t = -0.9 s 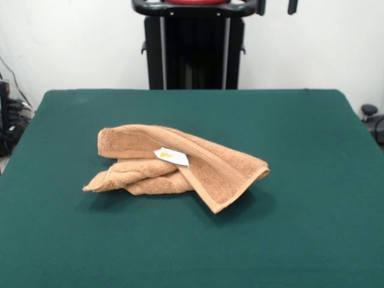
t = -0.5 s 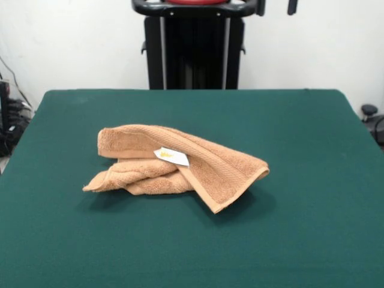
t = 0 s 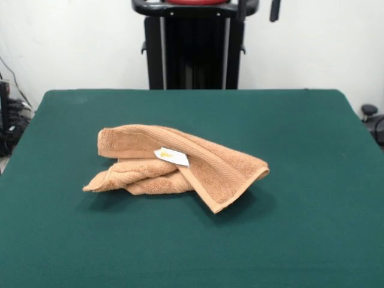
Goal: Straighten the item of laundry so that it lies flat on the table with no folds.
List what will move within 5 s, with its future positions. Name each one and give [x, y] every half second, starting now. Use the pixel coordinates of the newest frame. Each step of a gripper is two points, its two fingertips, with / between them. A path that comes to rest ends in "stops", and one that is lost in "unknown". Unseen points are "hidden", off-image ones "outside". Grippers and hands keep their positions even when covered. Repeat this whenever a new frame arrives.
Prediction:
gripper: [270, 20]/[245, 20] [255, 40]/[231, 39] [252, 60]/[229, 59] [247, 69]/[224, 68] [247, 65]/[223, 64] [246, 67]/[219, 66] [235, 87]/[207, 85] [212, 102]/[183, 100] [212, 95]/[182, 94] [210, 95]/[177, 94] [206, 104]/[172, 102]

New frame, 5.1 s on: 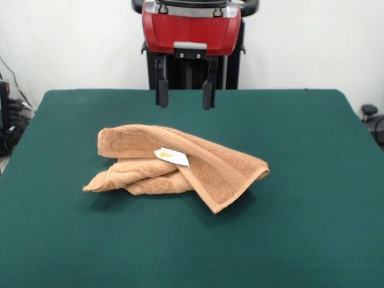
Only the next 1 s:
gripper: [205, 107]/[171, 105] [213, 120]/[178, 118] [228, 129]/[193, 127]

